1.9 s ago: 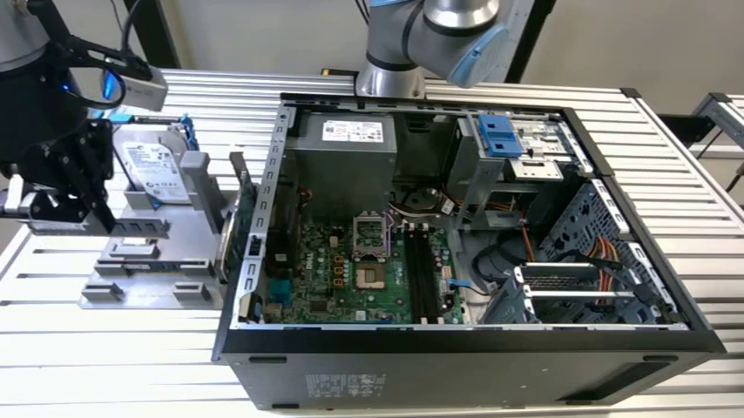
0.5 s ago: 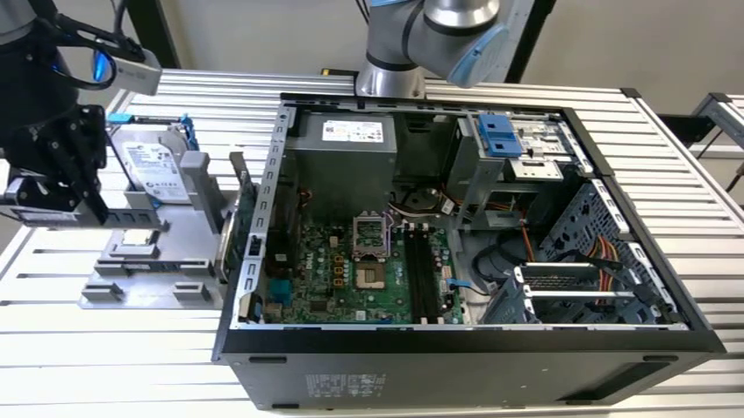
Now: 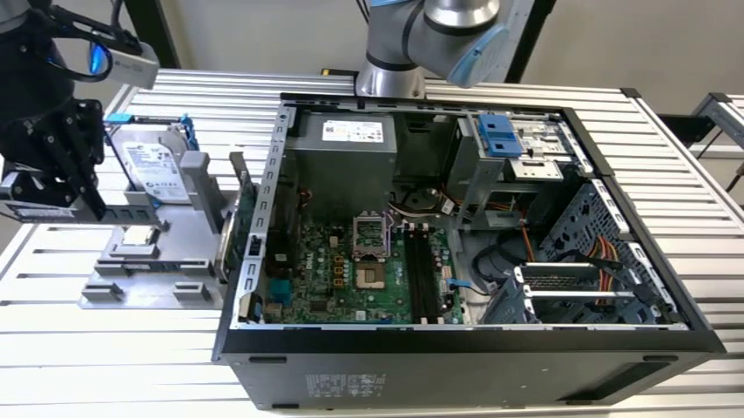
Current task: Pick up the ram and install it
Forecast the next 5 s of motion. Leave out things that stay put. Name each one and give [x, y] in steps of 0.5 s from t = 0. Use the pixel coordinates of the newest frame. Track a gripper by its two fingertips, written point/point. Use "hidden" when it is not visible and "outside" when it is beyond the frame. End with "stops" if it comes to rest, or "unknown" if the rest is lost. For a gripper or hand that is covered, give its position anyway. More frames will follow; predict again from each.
RAM stick: [88, 215] [85, 211] [82, 208] [78, 203] [73, 197] [69, 193] [67, 191] [64, 188] [62, 186] [63, 186] [68, 186]
gripper: [93, 215]/[93, 215] [91, 211]/[91, 211] [88, 207]/[88, 207] [85, 203]/[85, 203] [81, 198]/[81, 198] [78, 194]/[78, 194] [76, 191]/[76, 191] stops

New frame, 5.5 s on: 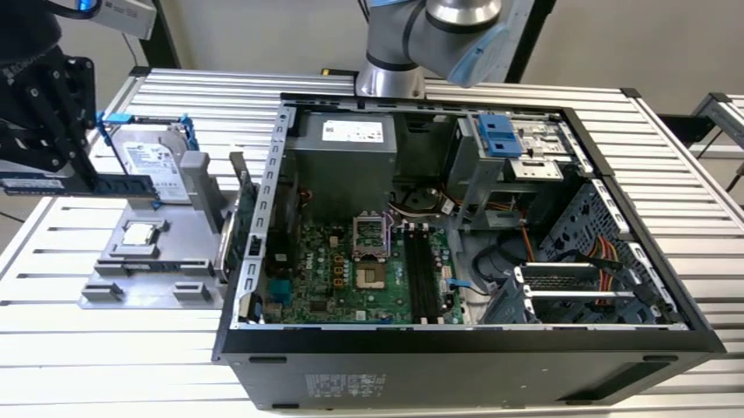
RAM stick: [74, 186] [83, 186] [91, 186] [100, 186] [108, 186] [118, 186] [129, 186] [139, 186] [150, 186] [160, 186] [170, 186]
gripper: [85, 186]/[85, 186] [92, 186]/[92, 186] [99, 186]/[99, 186] [108, 186]/[108, 186] [117, 186]/[117, 186] [127, 186]/[127, 186] [137, 186]/[137, 186] [148, 186]/[148, 186] [160, 186]/[160, 186] [171, 187]/[171, 187] [181, 187]/[181, 187]

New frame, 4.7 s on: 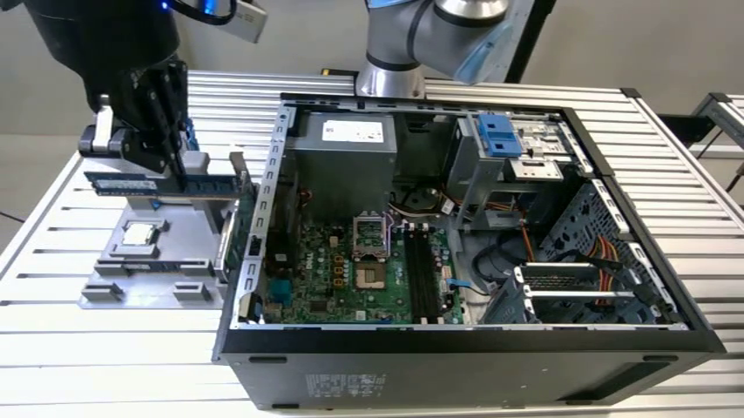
RAM stick: [164, 186] [174, 186] [184, 186] [195, 186] [205, 186] [214, 186] [220, 186] [224, 186] [229, 186] [236, 185] [243, 185]
gripper: [175, 187]/[175, 187] [185, 187]/[185, 187] [196, 187]/[196, 187] [207, 187]/[207, 187] [218, 187]/[218, 187] [227, 187]/[227, 187] [232, 186]/[232, 186] [236, 186]/[236, 186] [241, 185]/[241, 185] [248, 184]/[248, 184] [254, 184]/[254, 184]

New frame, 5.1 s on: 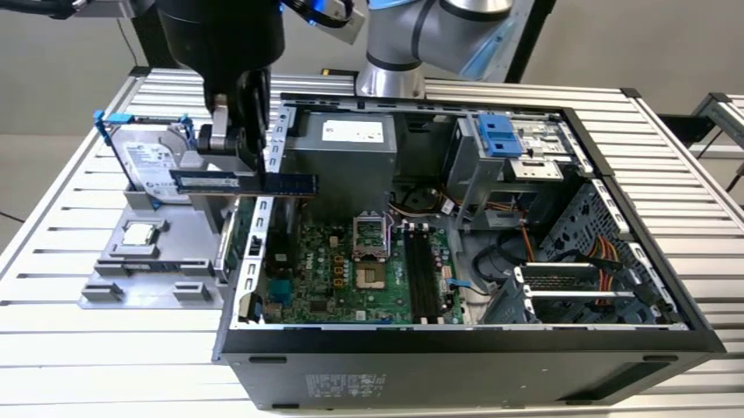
RAM stick: [244, 185] [250, 185] [258, 186] [266, 186] [272, 186] [282, 186] [291, 185] [299, 185] [305, 185] [310, 185] [316, 186]
gripper: [255, 185]/[255, 185] [261, 185]/[261, 185] [268, 185]/[268, 185] [276, 185]/[276, 185] [284, 185]/[284, 185] [292, 185]/[292, 185] [300, 185]/[300, 185] [307, 185]/[307, 185] [313, 186]/[313, 186] [319, 186]/[319, 186] [325, 187]/[325, 187]

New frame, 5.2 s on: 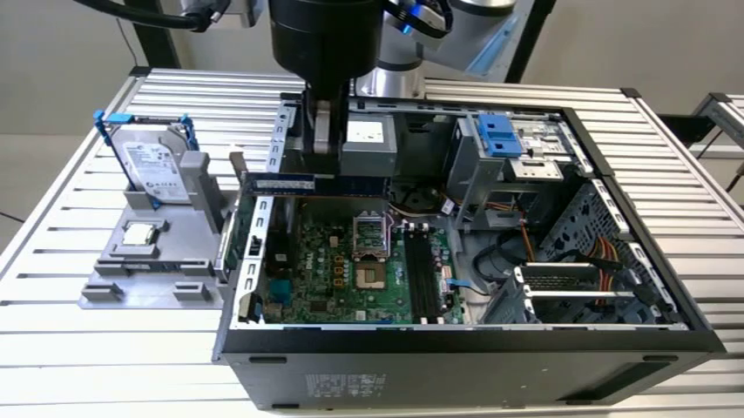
RAM stick: [319, 186] [325, 186] [332, 186] [342, 186] [352, 187] [363, 187] [375, 187] [386, 187] [396, 187] [406, 187] [416, 188]
gripper: [327, 187]/[327, 187] [334, 187]/[334, 187] [342, 187]/[342, 187] [351, 188]/[351, 188] [362, 188]/[362, 188] [372, 188]/[372, 188] [383, 189]/[383, 189] [395, 189]/[395, 189] [404, 189]/[404, 189] [412, 189]/[412, 189] [422, 189]/[422, 189]

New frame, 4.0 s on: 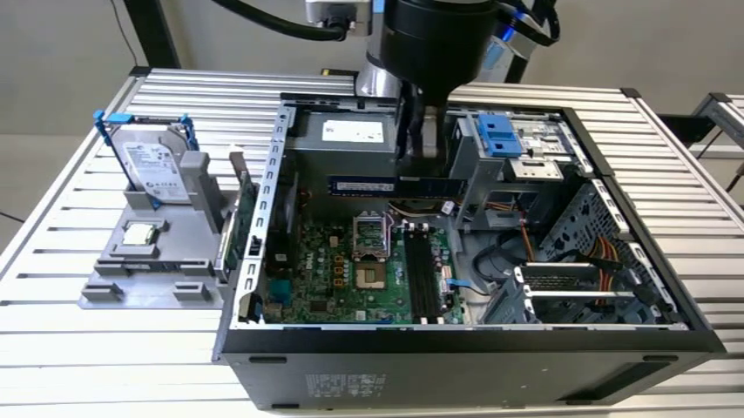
RAM stick: [396, 187] [406, 187] [416, 188] [425, 188] [435, 188] [445, 188] [456, 188] [466, 188] [476, 188] [485, 188] [491, 188]
gripper: [404, 189]/[404, 189] [412, 189]/[412, 189] [422, 189]/[422, 189] [431, 189]/[431, 189] [441, 189]/[441, 189] [452, 189]/[452, 189] [463, 189]/[463, 189] [474, 189]/[474, 189] [485, 189]/[485, 189] [495, 190]/[495, 190] [499, 190]/[499, 190]

